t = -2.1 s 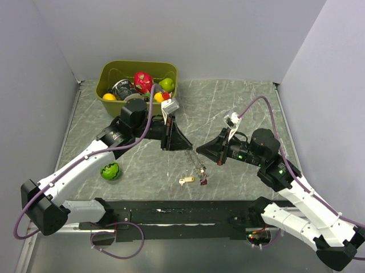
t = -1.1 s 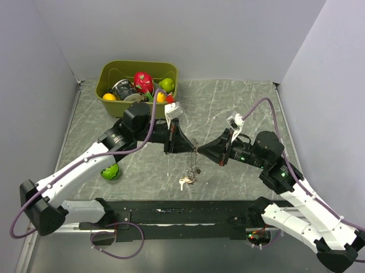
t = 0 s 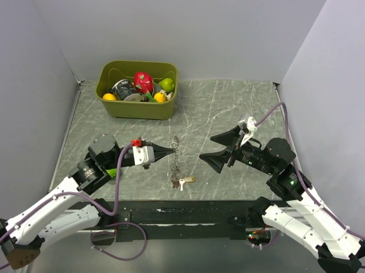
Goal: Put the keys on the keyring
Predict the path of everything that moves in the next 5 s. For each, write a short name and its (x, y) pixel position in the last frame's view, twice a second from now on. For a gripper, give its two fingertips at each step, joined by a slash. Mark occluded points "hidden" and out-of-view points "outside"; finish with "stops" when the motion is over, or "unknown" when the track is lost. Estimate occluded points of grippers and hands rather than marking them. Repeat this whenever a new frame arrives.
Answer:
large metal keyring with keys: (176, 161) (175, 160) (164, 162) (157, 155) (152, 154) (152, 154) (154, 154) (153, 157) (154, 158) stops
robot's left gripper: (175, 150)/(175, 150) (174, 151)/(174, 151) (163, 151)/(163, 151) (153, 146)/(153, 146) (149, 144)/(149, 144) (150, 145)/(150, 145) (150, 146)/(150, 146) (151, 147)/(151, 147) (151, 148)/(151, 148) stops
robot's right gripper: (199, 154)/(209, 138) (196, 155)/(207, 140) (193, 165)/(206, 155) (186, 173)/(202, 165) (180, 177)/(197, 171) (178, 178)/(190, 174) (179, 179)/(187, 176) (181, 177)/(181, 177) (183, 174)/(183, 174) (184, 176)/(190, 175) (179, 177)/(189, 175)

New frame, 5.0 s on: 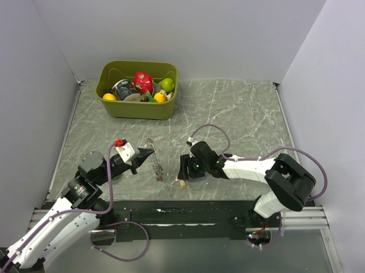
large metal keyring with keys: (155, 159) (155, 160) (156, 159) (158, 160) (163, 164) (164, 165) (166, 162) stops
key with yellow tag: (181, 183) (181, 183) (180, 180) (183, 166) (186, 167) (186, 168) (181, 165) (174, 162) (172, 162) (172, 163) (175, 161)
robot's left gripper: (153, 150)/(153, 150) (154, 150)/(154, 150) (154, 150)/(154, 150) (156, 152)/(156, 152) (160, 156)/(160, 156) (163, 156)/(163, 156) (164, 154)/(164, 154) (166, 155)/(166, 155) stops
robot's right gripper: (178, 177)/(188, 175) (179, 177)/(183, 176) (184, 177)/(184, 177) (186, 161)/(186, 161) (187, 160)/(187, 160) (185, 162)/(185, 162) (179, 158)/(179, 158) (171, 156)/(171, 156) (168, 156)/(168, 156) (169, 155)/(169, 155) (172, 154)/(172, 154)

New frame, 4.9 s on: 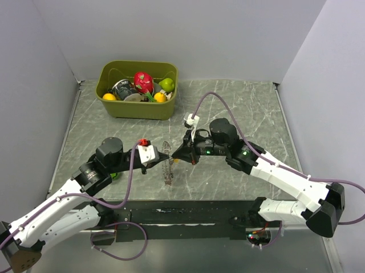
large metal keyring with keys: (167, 163) (169, 164) (170, 164) (171, 165) (172, 166) (173, 165) (172, 166) (172, 165) (172, 166) stops
key with yellow tag: (175, 160) (175, 163) (175, 165) (177, 166) (177, 167) (177, 167) (177, 168) (180, 168) (181, 167) stops
robot's right gripper: (173, 155)/(173, 155) (173, 155)/(174, 153) (178, 158)/(185, 142) (179, 160)/(181, 148) (176, 162)/(181, 144) (175, 160)/(180, 145) (174, 161)/(176, 147) (175, 160)/(175, 155) (179, 161)/(180, 152) (181, 167)/(184, 147) (177, 172)/(179, 156)

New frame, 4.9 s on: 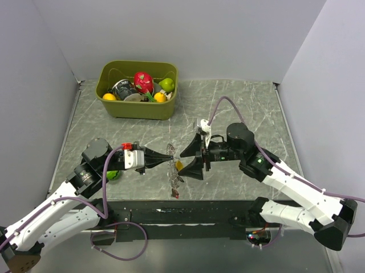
large metal keyring with keys: (173, 169) (173, 162) (173, 164) (173, 163) (175, 161) (171, 161) (169, 162) (175, 163) (176, 166) (171, 164) (170, 162)
robot's right gripper: (178, 173)/(180, 155) (175, 163)/(175, 160) (176, 163)/(176, 163) (178, 160)/(178, 160) (179, 158)/(179, 158) (186, 154)/(187, 153) (187, 157)/(189, 146) (182, 159)/(183, 147) (177, 157)/(178, 149) (177, 159)/(177, 153) (177, 157)/(177, 157)

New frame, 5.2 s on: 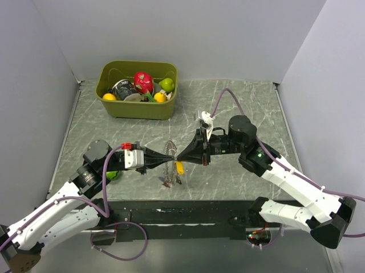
large metal keyring with keys: (170, 163) (171, 164) (178, 171) (179, 170) (177, 169) (179, 168) (181, 168) (180, 166) stops
key with yellow tag: (180, 167) (181, 167) (183, 165) (182, 166) (180, 168) (185, 168) (186, 167) (185, 166) (184, 166) (186, 163) (188, 160)
robot's left gripper: (174, 158)/(174, 158) (174, 159)/(174, 159) (175, 159)/(175, 159) (175, 159)/(175, 159) (174, 157)/(174, 158) (172, 142)/(173, 158) (179, 153)/(178, 162) (180, 158)/(180, 158) (179, 159)/(179, 159) (179, 154)/(179, 154) (180, 153)/(180, 153)
robot's right gripper: (177, 157)/(177, 157) (179, 161)/(180, 152) (180, 161)/(180, 148) (175, 159)/(175, 157) (176, 157)/(176, 157) (179, 158)/(179, 158) (180, 157)/(180, 157) (181, 157)/(181, 157) (184, 156)/(188, 143) (185, 156)/(187, 145) (183, 156)/(184, 149)

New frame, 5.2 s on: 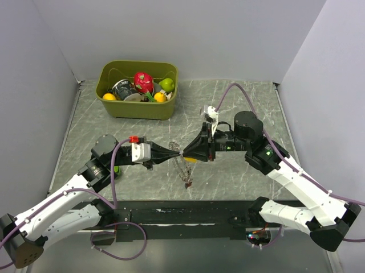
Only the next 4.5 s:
large metal keyring with keys: (181, 164) (179, 162) (178, 163) (178, 164) (177, 162) (177, 163) (179, 163) (179, 163) (186, 164) (204, 169)
key with yellow tag: (189, 159) (185, 162) (185, 163) (185, 164) (185, 164) (184, 164) (184, 165) (184, 163) (191, 163) hidden
robot's left gripper: (180, 153)/(180, 153) (180, 153)/(180, 153) (179, 153)/(179, 153) (178, 154)/(178, 154) (177, 155)/(177, 155) (178, 155)/(178, 155) (178, 156)/(178, 156) (178, 156)/(178, 156) (186, 155)/(186, 155) (207, 160)/(207, 160)
robot's right gripper: (183, 154)/(183, 150) (183, 153)/(183, 153) (184, 153)/(184, 153) (184, 155)/(184, 155) (185, 156)/(185, 156) (183, 157)/(184, 155) (188, 163)/(191, 147) (191, 164)/(196, 143) (189, 166)/(195, 147) (193, 164)/(201, 144)

